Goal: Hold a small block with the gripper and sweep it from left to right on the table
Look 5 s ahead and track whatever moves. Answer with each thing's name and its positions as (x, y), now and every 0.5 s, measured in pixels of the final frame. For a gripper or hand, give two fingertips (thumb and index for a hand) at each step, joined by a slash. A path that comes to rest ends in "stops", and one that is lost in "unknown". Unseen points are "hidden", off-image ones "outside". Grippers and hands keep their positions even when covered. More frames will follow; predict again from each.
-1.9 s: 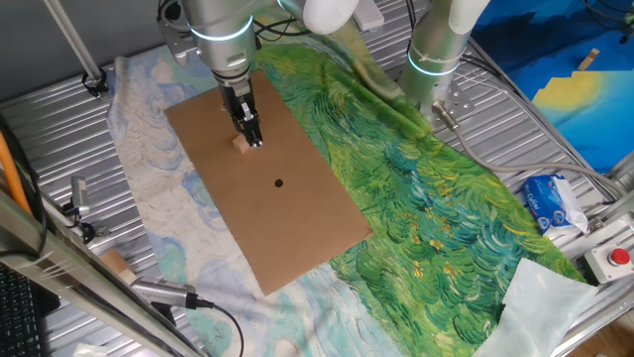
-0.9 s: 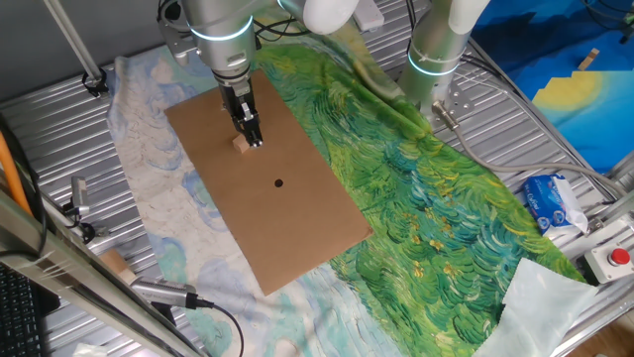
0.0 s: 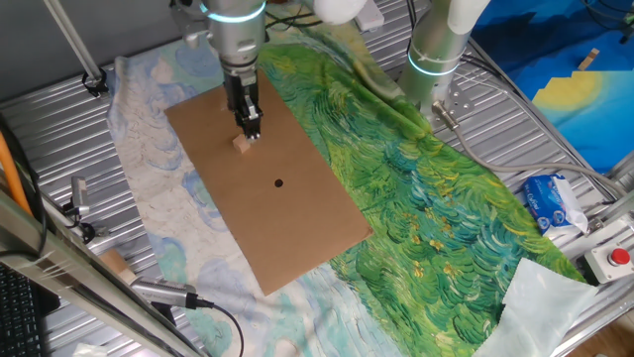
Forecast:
black two-finger gripper: (254, 140)/(248, 131) (249, 134)/(244, 126) (248, 133)/(243, 125) (248, 133)/(243, 125) (248, 133)/(243, 125) (248, 133)/(243, 125) (248, 133)/(243, 125) (248, 133)/(243, 125) (247, 131)/(242, 123) (247, 129)/(242, 121) (242, 116)/(237, 108)

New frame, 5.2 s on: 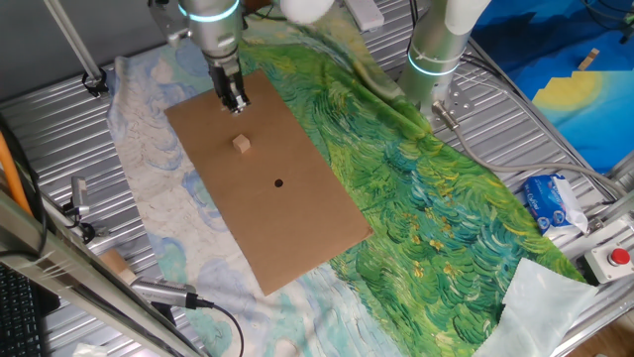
black two-finger gripper: (241, 111)/(235, 103) (233, 115)/(228, 107) (232, 116)/(227, 108) (233, 115)/(228, 107) (234, 114)/(229, 106) (233, 115)/(228, 107) (233, 118)/(228, 110) (233, 126)/(228, 118) (235, 134)/(230, 126) stops

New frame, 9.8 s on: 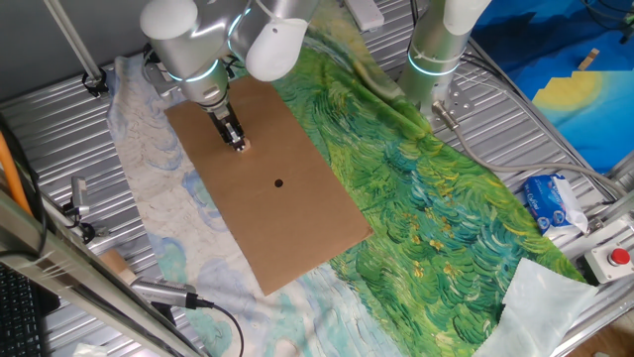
small wooden block: (243, 144) (243, 144) (243, 145) (242, 148) (240, 159) (241, 176) (242, 185) (245, 193) (247, 201) (246, 206) (245, 209)
tiny wooden cube: (593, 54) (593, 54) (593, 54) (605, 48) stops
tiny wooden cube: (589, 60) (589, 60) (589, 60) (598, 53) (600, 51) (600, 51) (590, 50) stops
tiny wooden cube: (585, 63) (585, 63) (585, 63) (597, 58) (598, 57) (597, 56) (580, 53) stops
tiny wooden cube: (582, 67) (582, 67) hidden hidden (604, 61) (605, 62) (601, 70) stops
black two-finger gripper: (241, 150)/(236, 139) (241, 150)/(236, 139) (240, 151)/(235, 140) (239, 154)/(234, 142) (236, 165)/(232, 153) (236, 183)/(233, 171) (237, 193)/(234, 180) (240, 202)/(236, 188) (241, 210)/(238, 196) (240, 216)/(237, 201) (240, 220)/(236, 204)
human hand: outside (628, 91)/(618, 81) (584, 83)/(586, 70) (579, 73)/(575, 63) (605, 75)/(605, 64) (615, 76)/(603, 64) (602, 76)/(595, 65) outside outside outside outside

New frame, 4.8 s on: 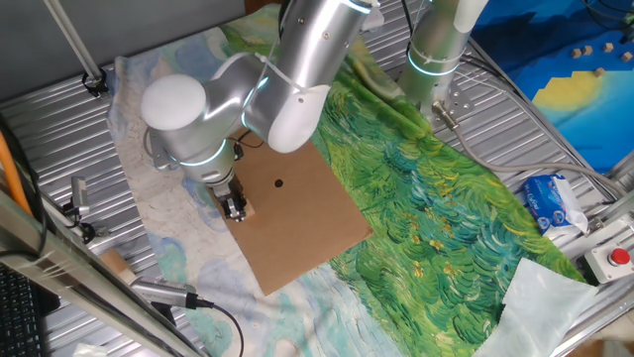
black two-finger gripper: (240, 219)/(237, 203) (239, 221)/(236, 204) (239, 222)/(235, 205) (239, 224)/(235, 206) (241, 229)/(234, 205) (243, 234)/(232, 202) (240, 225)/(229, 195) (234, 210)/(224, 183) (228, 196)/(218, 171) stops

